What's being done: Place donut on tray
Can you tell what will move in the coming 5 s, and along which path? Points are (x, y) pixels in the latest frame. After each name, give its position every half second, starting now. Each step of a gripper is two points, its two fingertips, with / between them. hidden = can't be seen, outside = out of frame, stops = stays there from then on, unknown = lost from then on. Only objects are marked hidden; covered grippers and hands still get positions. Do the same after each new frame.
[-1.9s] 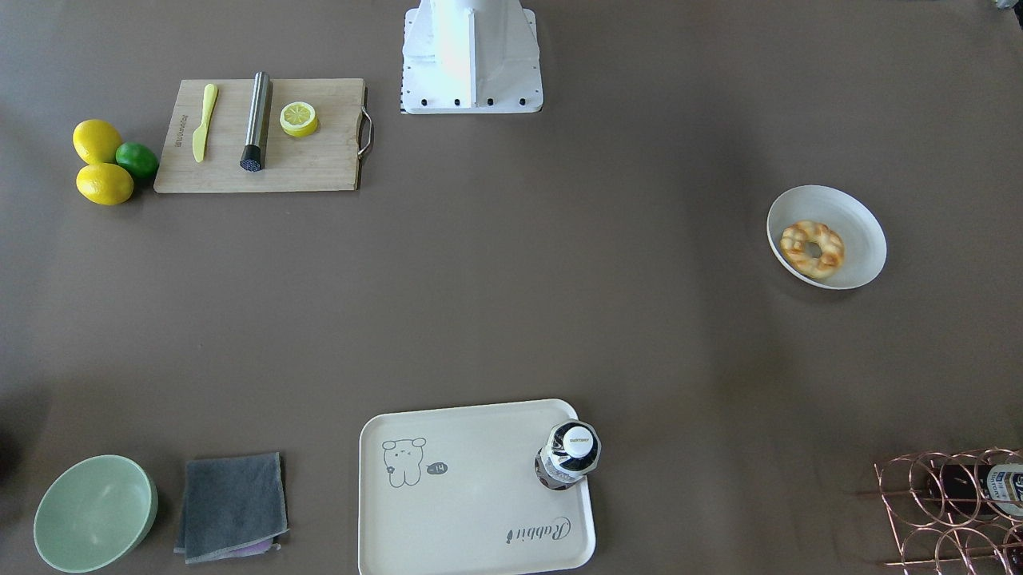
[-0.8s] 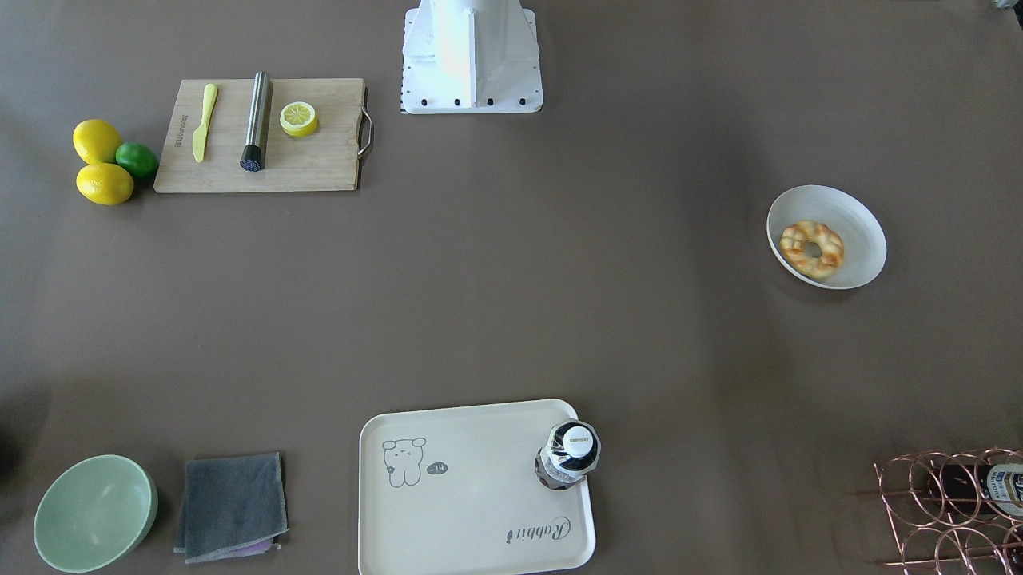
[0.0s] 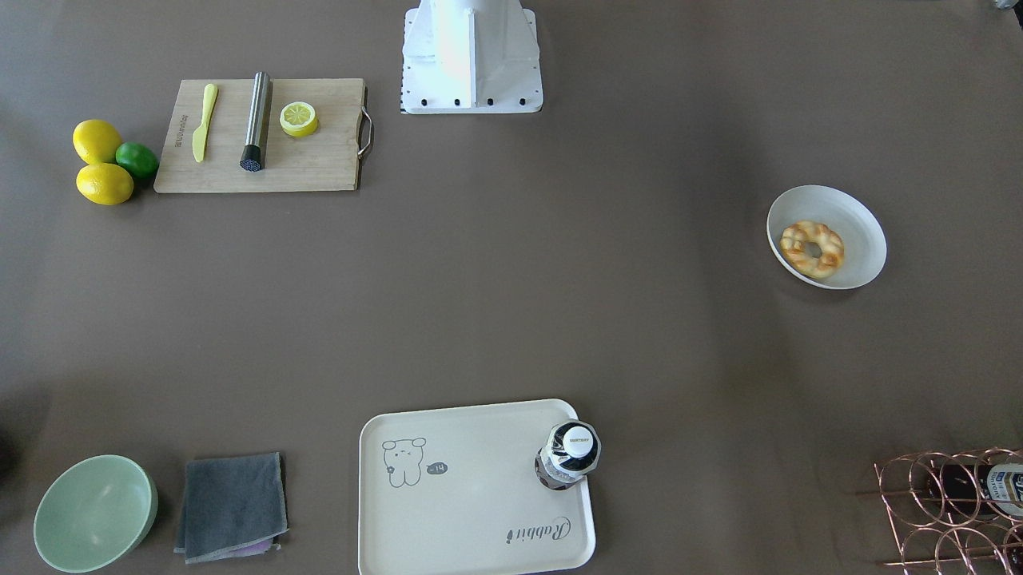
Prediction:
robot's left gripper: outside outside outside outside outside/(978, 211) (958, 229)/(905, 220) (924, 248)/(876, 238) (911, 256)/(865, 245) (901, 258)/(868, 250) (880, 255)/(878, 255) (865, 248)/(864, 247)

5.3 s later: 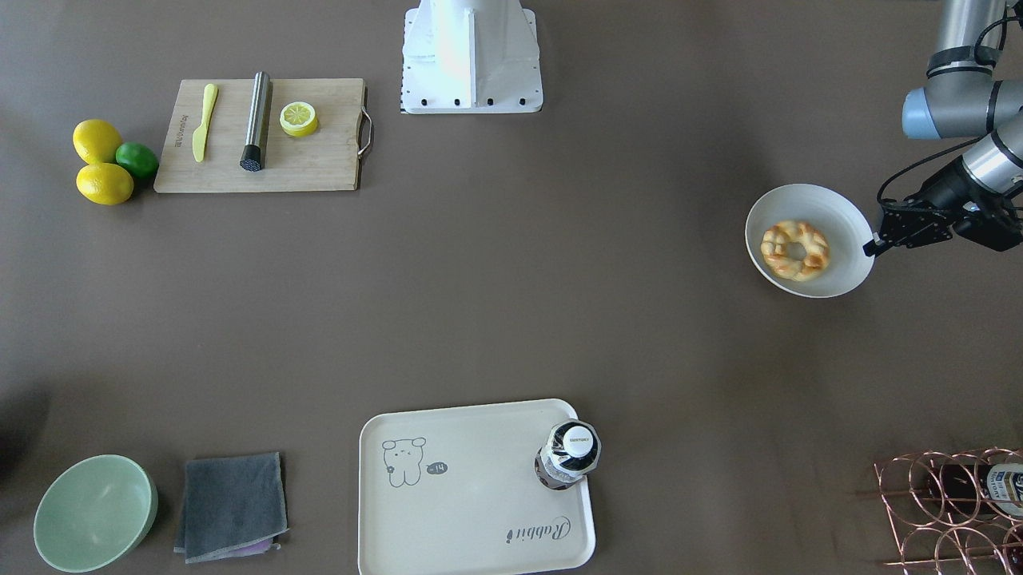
white bowl: (810, 240) (803, 233) (778, 233) (727, 245) (675, 257) (603, 225) (530, 194) (459, 168) (452, 167) (446, 167) (442, 165)
golden twisted donut: (794, 249) (787, 244) (763, 247) (713, 261) (663, 274) (596, 246) (528, 218) (459, 191) (453, 190) (447, 189) (443, 187)
robot's left gripper: (865, 247)/(863, 246) (873, 236)/(871, 235) (853, 240)/(852, 240) (792, 257)/(790, 257) (710, 234)/(709, 234) (636, 196)/(635, 196) (572, 167)/(570, 168) (528, 148)/(527, 148) (516, 146)/(514, 146) (511, 143)/(510, 143) (506, 140)/(504, 141)
robot's right gripper: outside (13, 267)/outside (145, 299)/(81, 316) (224, 280)/(167, 298) (274, 235)/(220, 255) (318, 191)/(266, 216) (349, 179)/(298, 201) (364, 164)/(314, 187) (385, 155)/(335, 177) (392, 161)/(345, 180) (388, 169)/(365, 178)

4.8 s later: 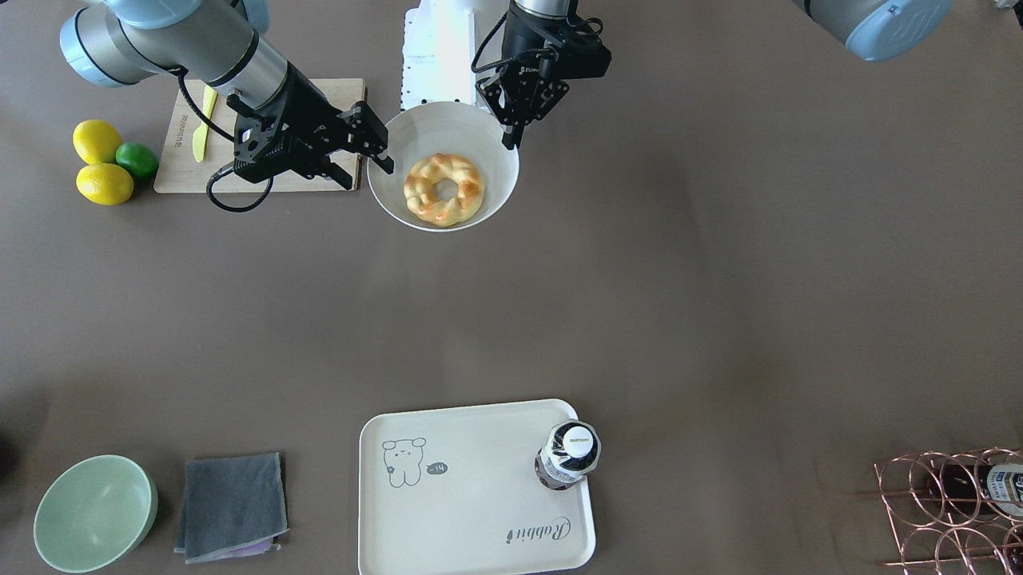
white bowl: (443, 166) (441, 163) (440, 160) (442, 168) (442, 175) (440, 179) (433, 189) (398, 236) (377, 294) (382, 353) (410, 412)
golden twisted donut: (444, 188) (442, 185) (440, 181) (442, 189) (443, 196) (443, 201) (437, 213) (399, 260) (370, 318) (370, 377) (398, 436)
robot's left gripper: (509, 142)/(508, 143) (505, 139)/(503, 139) (504, 138)/(502, 138) (502, 137)/(500, 137) (515, 136)/(491, 138) (529, 125)/(475, 130) (538, 128)/(485, 134) (560, 141)/(508, 150) (568, 145)/(516, 155) (623, 171)/(568, 182) (751, 204)/(689, 215)
robot's right gripper: (392, 168)/(357, 181) (386, 170)/(369, 177) (381, 174)/(371, 177) (378, 178)/(375, 179) (376, 182)/(373, 183) (373, 189)/(370, 190) (370, 189)/(368, 190) (329, 228)/(327, 228) (305, 280)/(303, 279) (354, 344)/(352, 343) (377, 396)/(375, 395)

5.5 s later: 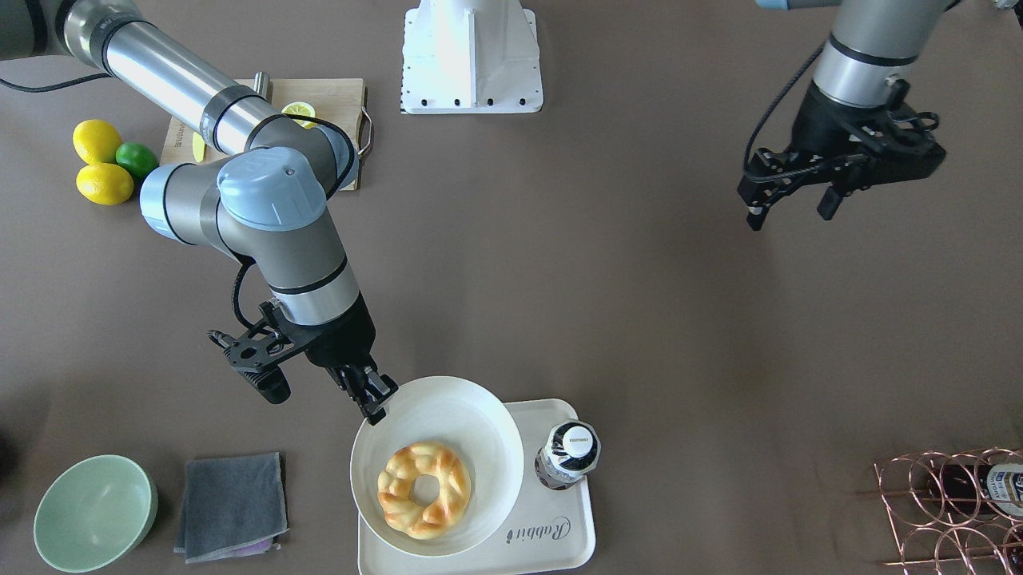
white bowl: (436, 465) (441, 468) (446, 470) (451, 474) (451, 485) stops
robot's left gripper: (940, 226)/(870, 231) outside outside outside outside outside outside outside outside outside outside
robot's right gripper: (378, 424)/(377, 422) (392, 425)/(390, 423) (407, 412)/(405, 410) (392, 435)/(390, 434) (395, 447)/(381, 439) (368, 456)/(314, 430) (178, 389)/(105, 377) outside outside outside outside

